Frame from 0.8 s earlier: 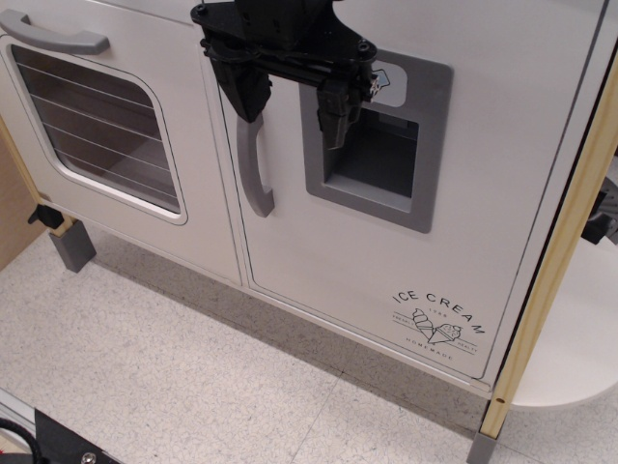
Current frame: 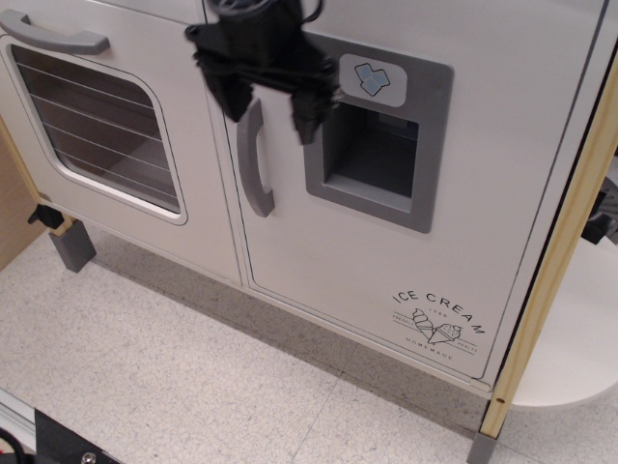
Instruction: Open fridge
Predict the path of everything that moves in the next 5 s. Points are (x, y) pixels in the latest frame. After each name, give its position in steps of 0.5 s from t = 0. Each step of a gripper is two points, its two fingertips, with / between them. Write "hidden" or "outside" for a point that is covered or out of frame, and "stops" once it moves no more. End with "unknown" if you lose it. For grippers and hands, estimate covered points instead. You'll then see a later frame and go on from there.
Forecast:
white toy fridge door: (392, 160) (392, 160) (392, 160) (392, 160) (391, 161) (373, 168) (375, 167) (376, 166) (377, 166) (377, 166) (367, 171)
black robot gripper: (236, 121)/(306, 144) (221, 137)/(285, 162) (206, 154)/(265, 181) (230, 154)/(262, 170) (235, 158)/(257, 167) (199, 197)/(228, 211) (144, 198)/(202, 228) (88, 182)/(153, 189) (82, 158)/(149, 147) (120, 149)/(182, 128) (119, 179)/(183, 158)

